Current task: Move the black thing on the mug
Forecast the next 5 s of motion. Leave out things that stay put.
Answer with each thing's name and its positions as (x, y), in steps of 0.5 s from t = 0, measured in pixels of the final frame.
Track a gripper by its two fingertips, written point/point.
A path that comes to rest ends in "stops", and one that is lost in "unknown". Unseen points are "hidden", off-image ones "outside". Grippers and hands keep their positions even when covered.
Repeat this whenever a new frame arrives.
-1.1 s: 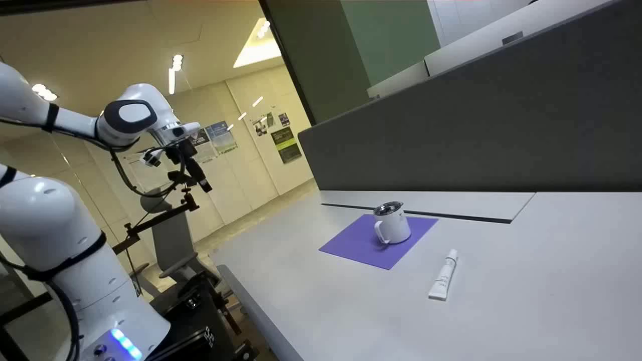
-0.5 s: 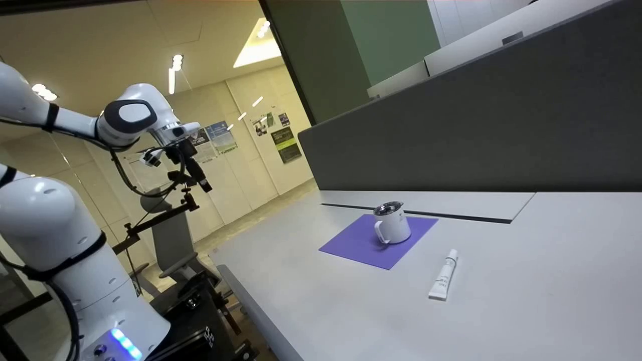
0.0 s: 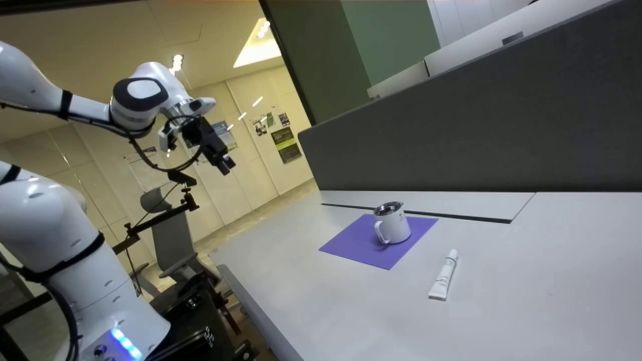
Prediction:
gripper: (233, 167)/(228, 173) (293, 119)/(283, 141) (314, 107)/(304, 131) (317, 110)/(306, 133) (360, 141)/(341, 162) (394, 159)/(379, 175) (396, 182)/(392, 186) (389, 192)/(389, 192) (387, 200)/(387, 200) (388, 203)/(387, 203) (387, 206)/(387, 206)

